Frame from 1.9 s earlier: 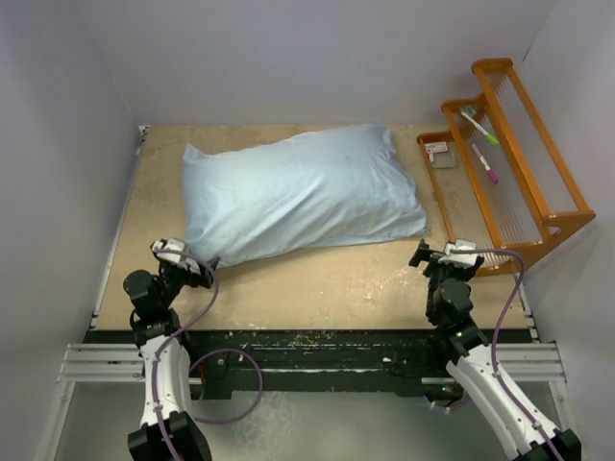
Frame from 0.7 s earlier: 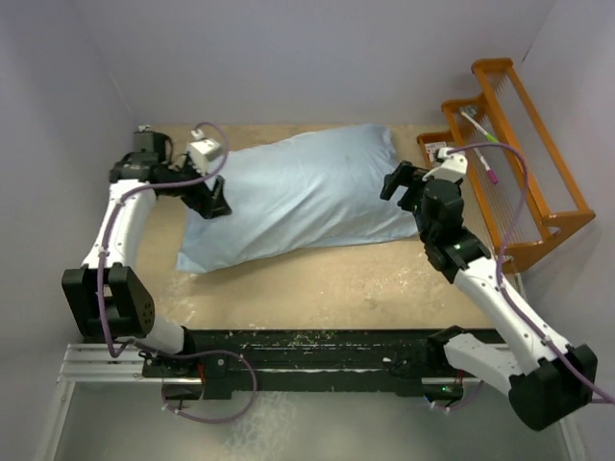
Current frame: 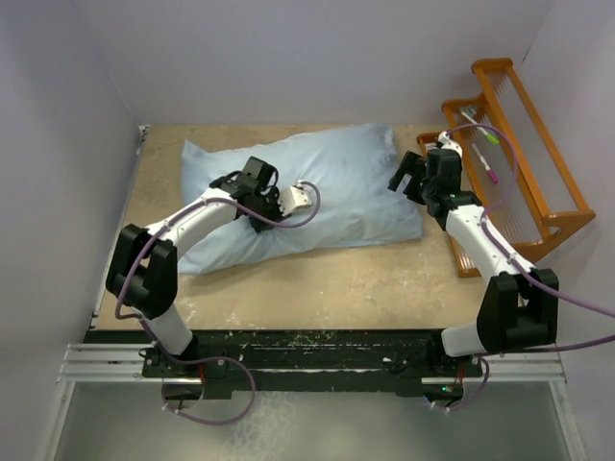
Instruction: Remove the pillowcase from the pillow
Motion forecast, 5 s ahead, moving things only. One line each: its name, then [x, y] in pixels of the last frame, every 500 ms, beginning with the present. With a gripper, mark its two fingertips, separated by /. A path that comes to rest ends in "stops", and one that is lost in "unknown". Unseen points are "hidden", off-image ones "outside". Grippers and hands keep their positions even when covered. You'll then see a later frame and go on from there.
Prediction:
light blue pillowcase: [298, 196] [252, 194] [233, 200] [231, 192] [229, 182] [246, 168] [281, 158] [290, 154] [274, 140] [271, 144] [267, 143]
white pillow: [298, 196] [252, 193] [233, 198] [230, 189] [228, 179] [243, 165] [277, 156] [287, 152] [272, 140] [269, 143] [265, 142]
robot's left gripper: [269, 223]/[270, 228] [191, 198]/[200, 208] [251, 203]/[259, 238] [258, 229]/[259, 238] [253, 205]/[259, 234] [244, 156]/[261, 198] [249, 141]/[264, 170] [245, 122]/[246, 123] [241, 119]/[242, 120] stops
robot's right gripper: [392, 182]/[421, 194] [352, 193]/[380, 198] [318, 211]/[343, 216] [313, 240]/[339, 245] [288, 232]/[289, 232] [267, 139]/[268, 139] [264, 138]/[265, 138] [269, 108]/[279, 107] [322, 148]/[345, 142] [310, 175]/[331, 172] [288, 143]/[316, 139]

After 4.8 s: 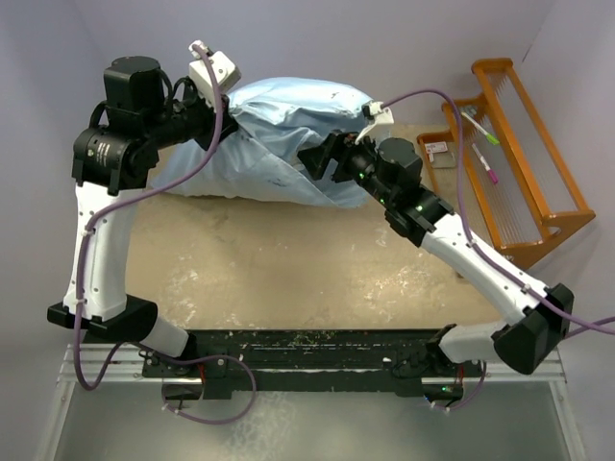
light blue pillowcase: [269, 146] [263, 139] [242, 137] [210, 147] [213, 160] [222, 166] [223, 170] [222, 174] [221, 178] [219, 179] [215, 178]
white pillow: [267, 145] [262, 139] [242, 137] [210, 146] [213, 158] [222, 164] [225, 169] [226, 173] [227, 178] [223, 180] [219, 180]
robot's left gripper: [240, 120]/[241, 121] [237, 121]/[238, 121] [213, 108]/[242, 142] [188, 87]/[225, 138] [210, 93]/[230, 118] [213, 91]/[213, 91] [202, 62]/[202, 62] [198, 62]/[198, 62] [207, 74]/[239, 105] [232, 76]/[258, 126] [272, 83]/[278, 92]
robot's right gripper: [300, 153]/[328, 150] [276, 131]/[301, 124] [257, 118]/[258, 118] [222, 119]/[223, 119] [228, 137]/[229, 137] [251, 150]/[251, 149] [249, 168]/[250, 167] [264, 191]/[265, 190] [254, 187]/[254, 187] [235, 180]/[236, 180] [225, 187]/[226, 186]

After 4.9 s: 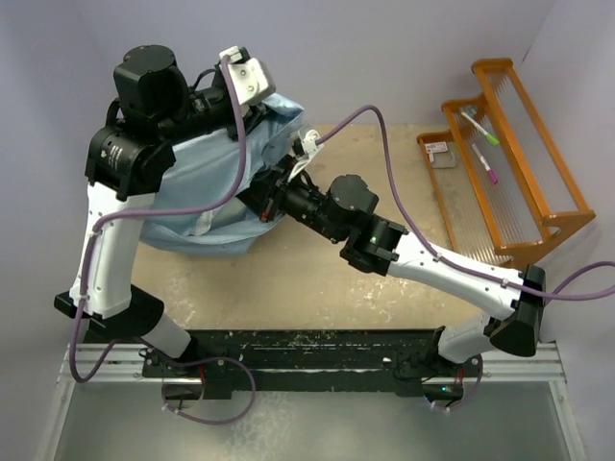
light blue pillowcase: [216, 179] [210, 175] [232, 177] [256, 175] [271, 172] [254, 166] [245, 159] [241, 160] [239, 161] [241, 167] [253, 161]
white pillow: [219, 181] [216, 180] [239, 180] [260, 169] [273, 155] [257, 147] [247, 143] [244, 143] [242, 144] [245, 144] [259, 137]
robot's left gripper: [273, 89]/[280, 104] [262, 64]/[264, 67] [246, 49]/[246, 49] [235, 66]/[264, 101] [194, 80]/[231, 122] [224, 64]/[257, 121] [237, 89]/[261, 150] [256, 89]/[274, 149] [268, 138]/[269, 139] [238, 155]/[238, 155] [227, 187]/[227, 187]
robot's right gripper: [226, 184]/[227, 184] [234, 193]/[235, 193] [271, 194]/[272, 193] [269, 169]/[270, 168] [320, 95]/[321, 95] [284, 89]/[285, 89] [275, 81]/[276, 81] [269, 82]/[270, 82] [271, 85]/[272, 85] [283, 89]/[284, 89] [281, 96]/[282, 95]

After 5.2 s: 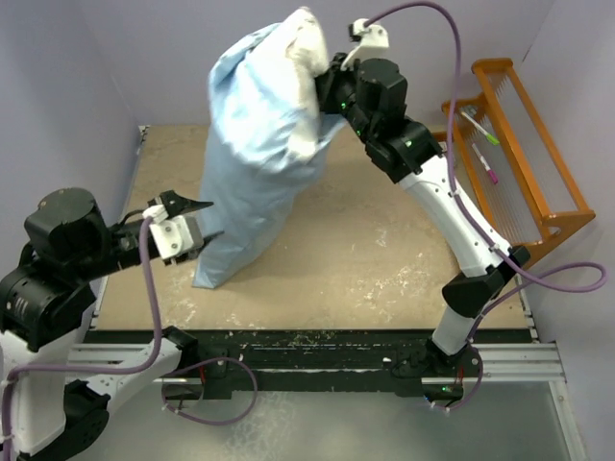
light blue pillowcase: [258, 158] [255, 158] [233, 173] [231, 173] [236, 173] [236, 173] [232, 173] [222, 173] [226, 174] [237, 177] [243, 180]
white pillow: [264, 134] [261, 135] [241, 143] [238, 143] [244, 143] [244, 143] [240, 143] [232, 144] [236, 144] [248, 140] [252, 136]
robot's left gripper: [217, 203]/[226, 228] [218, 133]/[238, 184] [246, 99]/[263, 154] [222, 147]/[229, 167] [207, 179]/[210, 187] [181, 122]/[209, 170] [236, 127]/[244, 153] [205, 157]/[212, 173] [210, 165]/[212, 169] [193, 179]/[193, 179] [218, 210]/[218, 210]
robot's right gripper: [315, 79]/[316, 79] [305, 80]/[306, 80] [282, 97]/[283, 96] [284, 99]/[285, 99] [294, 95]/[295, 95] [290, 96]/[291, 96] [279, 101]/[280, 101] [272, 108]/[273, 107] [275, 107]/[276, 107] [300, 95]/[301, 94] [299, 97]/[300, 97]

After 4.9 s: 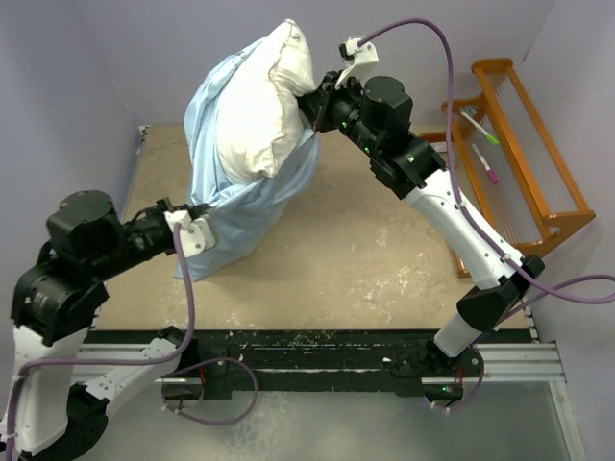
light blue pillowcase: [242, 181] [250, 175] [299, 168] [295, 175] [287, 181] [282, 184] [277, 188] [276, 189] [278, 183] [279, 186] [279, 188]
white pillow: [252, 137] [255, 129] [295, 128] [291, 131] [281, 136] [275, 143] [268, 150] [265, 154] [266, 151] [267, 155] [267, 159]
robot's left gripper: [212, 205]/[212, 205] [214, 187]/[227, 214] [187, 121]/[225, 175] [220, 70]/[261, 107] [201, 34]/[248, 72] [232, 91]/[265, 129] [216, 84]/[252, 120] [246, 116]/[246, 117] [232, 116]/[233, 117] [234, 126]/[235, 127] [234, 136]/[235, 137]
robot's right gripper: [300, 97]/[301, 97] [304, 81]/[305, 81] [326, 57]/[327, 57] [322, 71]/[323, 71] [299, 86]/[300, 86] [263, 105]/[264, 105] [271, 111]/[272, 110] [272, 116]/[276, 115] [336, 80]/[352, 79] [309, 87]/[324, 85] [311, 72]/[325, 71]

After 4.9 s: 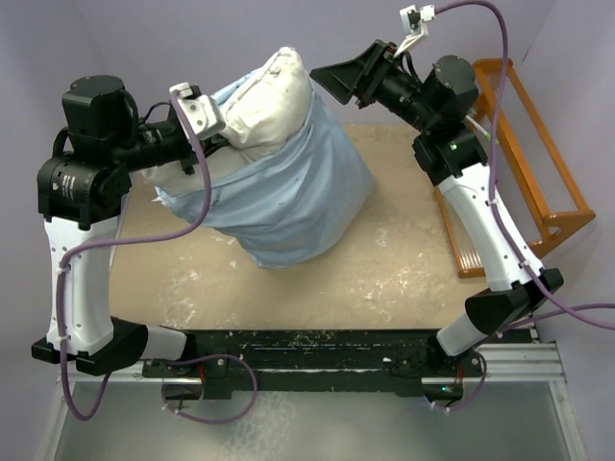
light blue pillowcase: [279, 188] [279, 188] [280, 192] [278, 196] [268, 200] [282, 208] [292, 215] [295, 220] [299, 214] [304, 194] [304, 195]
white pillow: [267, 158] [267, 159] [269, 160] [266, 159] [258, 158] [277, 170] [291, 179] [294, 181] [297, 170] [300, 148] [300, 149]
robot's left gripper: [234, 135]/[235, 136] [234, 137]/[234, 138] [233, 136]/[233, 137] [229, 132]/[229, 133] [219, 110]/[220, 112] [241, 114]/[242, 115] [288, 149]/[288, 150] [286, 156]/[286, 158] [238, 107]/[260, 160] [232, 157]/[249, 193] [230, 153]/[233, 159]
robot's right gripper: [312, 72]/[325, 70] [296, 81]/[308, 82] [314, 88]/[314, 88] [342, 131]/[342, 131] [364, 166]/[364, 166] [316, 84]/[342, 44] [289, 151]/[300, 109] [294, 166]/[305, 132] [325, 109]/[326, 108] [343, 92]/[344, 92] [344, 92]/[344, 92]

